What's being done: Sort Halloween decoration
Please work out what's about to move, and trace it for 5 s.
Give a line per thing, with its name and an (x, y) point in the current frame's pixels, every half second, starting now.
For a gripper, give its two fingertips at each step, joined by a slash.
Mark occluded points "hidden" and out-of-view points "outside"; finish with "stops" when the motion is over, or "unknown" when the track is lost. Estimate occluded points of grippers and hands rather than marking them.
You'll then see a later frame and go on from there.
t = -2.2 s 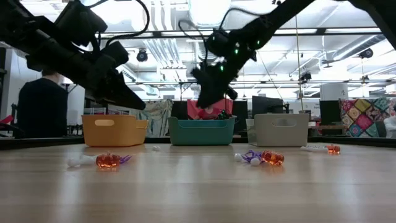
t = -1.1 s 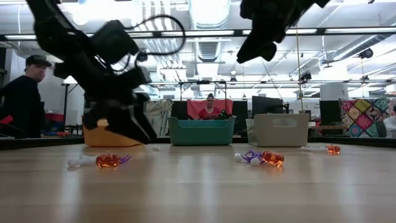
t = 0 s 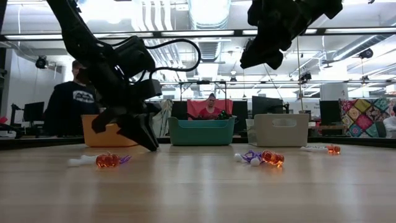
small white skull: (156, 149) (143, 134) (131, 120) hidden hidden hidden hidden hidden hidden hidden hidden
robot's left gripper: (154, 151)/(154, 152) (159, 130)/(159, 130) (138, 97)/(138, 97) (121, 117)/(121, 117) (123, 117)/(124, 118) (151, 85)/(151, 84) (167, 66)/(167, 65) (170, 59)/(170, 58) stops
robot's right gripper: (241, 63)/(241, 66) (242, 64)/(242, 67) (240, 62)/(240, 66) (238, 61)/(238, 64) (238, 61)/(238, 64) (237, 59)/(238, 64) (255, 64)/(257, 70) outside outside outside outside

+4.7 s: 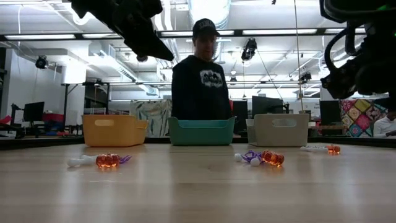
small orange pumpkin: hidden hidden hidden (340, 81) (260, 92) hidden hidden hidden hidden hidden hidden
robot's left gripper: (171, 58)/(171, 57) (172, 58)/(171, 57) (174, 55)/(174, 53) (176, 53)/(175, 51) (180, 47)/(179, 45) (182, 43)/(182, 42) (182, 42)/(182, 40) (182, 42)/(182, 40) (185, 53)/(185, 52) (157, 85)/(156, 83) (117, 105)/(116, 104)
robot's right gripper: outside outside outside (338, 78)/(339, 78) (259, 90)/(260, 90) (282, 112)/(283, 112) (277, 120)/(277, 120) (278, 126)/(279, 125) (273, 120)/(277, 120) (254, 81)/(258, 83) (239, 57)/(241, 60)

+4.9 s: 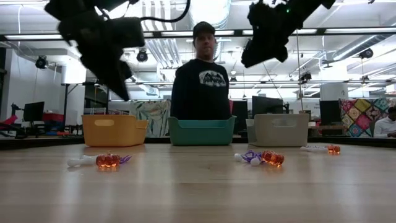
robot's left gripper: (126, 100)/(125, 98) (92, 115)/(84, 112) (102, 139)/(91, 140) (102, 154)/(93, 157) (96, 158)/(91, 160) (92, 159)/(92, 159) (107, 111)/(107, 111) (137, 80)/(137, 80) (112, 119)/(112, 119) (107, 136)/(107, 136) (110, 134)/(110, 134)
robot's right gripper: (243, 63)/(245, 67) (236, 48)/(238, 52) (237, 51)/(239, 55) stops

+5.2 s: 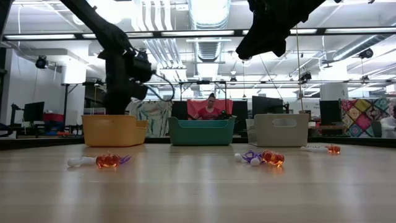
small white bone: (314, 149) (314, 149) (314, 149) (314, 149) (314, 149) (314, 149) (314, 149) (313, 149) (299, 140) (243, 109) (199, 90)
robot's left gripper: (118, 127)/(119, 126) (143, 96)/(143, 94) (158, 63)/(158, 61) (170, 58)/(169, 55) (170, 57)/(170, 54) (171, 56)/(170, 53) (171, 56)/(170, 53) (171, 56)/(170, 53) (171, 56)/(170, 53) (176, 45)/(176, 42) (177, 42)/(177, 39)
robot's right gripper: (237, 53)/(239, 57) (235, 51)/(238, 56) (259, 73)/(262, 77) (304, 118)/(309, 118) (313, 137)/(316, 136) (312, 148)/(315, 145) (311, 152)/(313, 150) (309, 151)/(310, 151) (307, 134)/(307, 134) (242, 95)/(242, 95) (201, 85)/(201, 85)

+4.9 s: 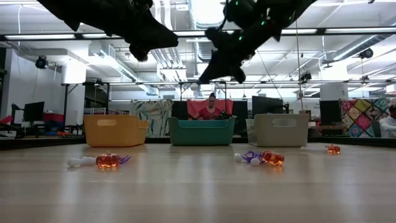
small white bone: (199, 85) (203, 110) hidden hidden hidden hidden hidden hidden hidden hidden hidden
robot's left gripper: (177, 43)/(177, 39) (177, 42)/(177, 39) (178, 51)/(178, 47) (181, 54)/(181, 51) (166, 77)/(166, 74) (129, 93)/(128, 89) (101, 103)/(100, 98) (97, 131)/(86, 128) (113, 139)/(107, 141) (111, 155)/(105, 160) (107, 158)/(104, 161)
robot's right gripper: (201, 80)/(201, 80) (203, 109)/(203, 109) (202, 120)/(202, 120) (200, 119)/(204, 120) (198, 96)/(201, 96) (219, 94)/(220, 94) (268, 88)/(267, 89) (282, 81)/(281, 82) (274, 80)/(274, 82) (274, 81)/(274, 82) (271, 81)/(270, 82)

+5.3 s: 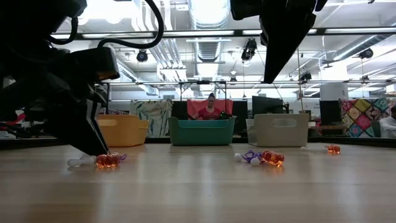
small white skull: (113, 156) (112, 147) (120, 116) (137, 81) hidden hidden hidden hidden hidden hidden hidden
robot's left gripper: (105, 159)/(105, 160) (103, 149)/(103, 149) (113, 114)/(113, 114) (135, 79)/(135, 79) (126, 105)/(126, 105) (121, 123)/(121, 123) (118, 121)/(119, 122) (120, 116)/(122, 117) (136, 85)/(138, 85) (157, 55)/(158, 53) (163, 38)/(163, 35)
robot's right gripper: (270, 81)/(269, 82) (270, 81)/(269, 82) (271, 81)/(270, 82) (271, 82)/(271, 82) (270, 81)/(270, 82) (269, 81)/(268, 82) (268, 81)/(267, 82) (268, 81)/(267, 82) (272, 82)/(271, 83) (288, 81)/(287, 81) (297, 74)/(296, 74)

